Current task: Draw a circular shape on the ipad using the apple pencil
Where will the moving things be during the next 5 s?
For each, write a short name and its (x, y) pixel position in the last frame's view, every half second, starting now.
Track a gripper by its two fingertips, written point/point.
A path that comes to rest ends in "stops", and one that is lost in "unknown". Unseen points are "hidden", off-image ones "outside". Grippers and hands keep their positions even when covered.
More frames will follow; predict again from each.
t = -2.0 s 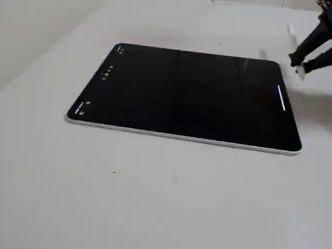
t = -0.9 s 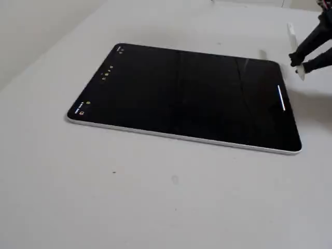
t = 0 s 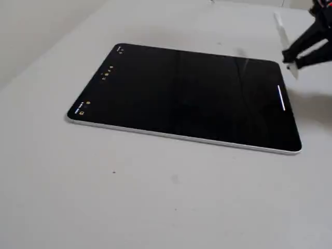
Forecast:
white Apple Pencil: (286, 46) (265, 33) (219, 39) (181, 37) (171, 40) (171, 42) (184, 48) (188, 43) (181, 39) (175, 39) (173, 40)
black robot gripper: (285, 57)/(293, 65) (264, 41)/(265, 47) (219, 50)/(219, 56) (182, 51)/(181, 57) (172, 56)/(171, 62) (172, 59)/(171, 65) (185, 67)/(186, 74) (189, 60)/(190, 66) (181, 57)/(181, 63) (175, 57)/(174, 63) (173, 58)/(172, 65)

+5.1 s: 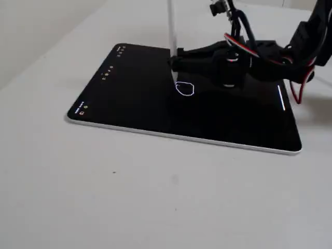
white Apple Pencil: (173, 40) (174, 29) hidden hidden hidden (294, 23) (291, 50) stops
black robot gripper: (173, 58)/(172, 65) (173, 43)/(173, 47) outside outside outside (291, 23)/(296, 35) (288, 59)/(296, 67) stops

